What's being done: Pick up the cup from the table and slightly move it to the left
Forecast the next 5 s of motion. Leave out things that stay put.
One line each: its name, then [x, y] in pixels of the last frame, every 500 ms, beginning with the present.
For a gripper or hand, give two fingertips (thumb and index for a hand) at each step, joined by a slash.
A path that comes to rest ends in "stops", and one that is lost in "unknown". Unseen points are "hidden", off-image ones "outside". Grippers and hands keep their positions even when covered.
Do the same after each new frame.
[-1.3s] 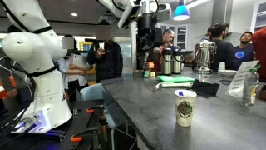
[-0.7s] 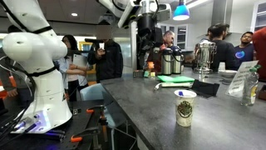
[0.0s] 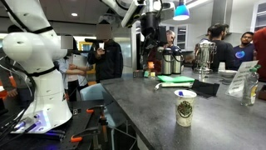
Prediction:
paper cup with crest: [185, 108] [185, 108] [185, 108] [185, 108] [187, 108] [190, 108] [190, 108] [190, 108] [191, 105] [186, 98] [175, 94]
gripper: [159, 60]/[146, 64] [179, 72]/[164, 71] [189, 84]/[172, 79] [192, 98]/[175, 89] [196, 103]/[179, 94] [203, 102]/[184, 92] [208, 103]/[189, 93] [207, 109]/[194, 102] [203, 105]/[200, 104] [197, 93]/[194, 92] [180, 90]/[179, 89]

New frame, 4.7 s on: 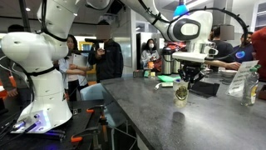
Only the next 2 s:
paper cup with crest: [181, 93] [171, 95] [172, 96] stops
human hand on the right: [240, 65]/[241, 68] [238, 63]/[239, 66] [238, 63]/[239, 65] [239, 62]/[240, 65] [240, 57]/[241, 59]
gripper: [189, 89]/[187, 89] [178, 91]/[176, 90] [181, 91]/[178, 91] [185, 89]/[173, 86] [182, 78]/[166, 74]

